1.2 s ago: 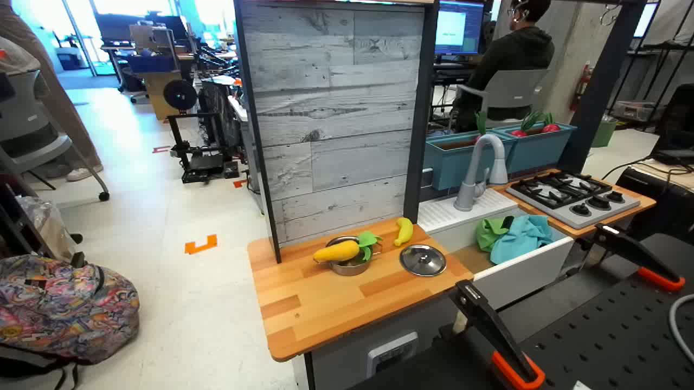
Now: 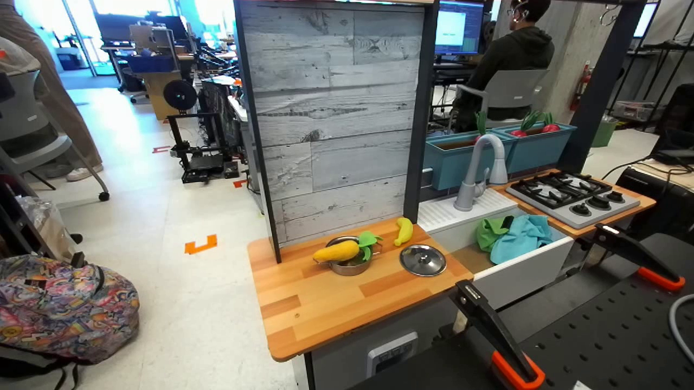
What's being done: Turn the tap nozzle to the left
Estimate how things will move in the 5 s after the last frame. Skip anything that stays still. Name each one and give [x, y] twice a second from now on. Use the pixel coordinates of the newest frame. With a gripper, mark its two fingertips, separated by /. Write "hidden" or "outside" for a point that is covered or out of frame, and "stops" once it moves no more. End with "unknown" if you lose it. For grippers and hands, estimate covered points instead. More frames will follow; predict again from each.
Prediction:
robot gripper: outside [532, 30]/[590, 37] [495, 87]/[544, 93] [490, 124]/[533, 130] [491, 137]/[526, 142] [491, 149]/[519, 153] [493, 161]/[510, 165] [489, 161]/[503, 164] [485, 161]/[497, 164] [441, 141]/[452, 146] [424, 127]/[446, 136]

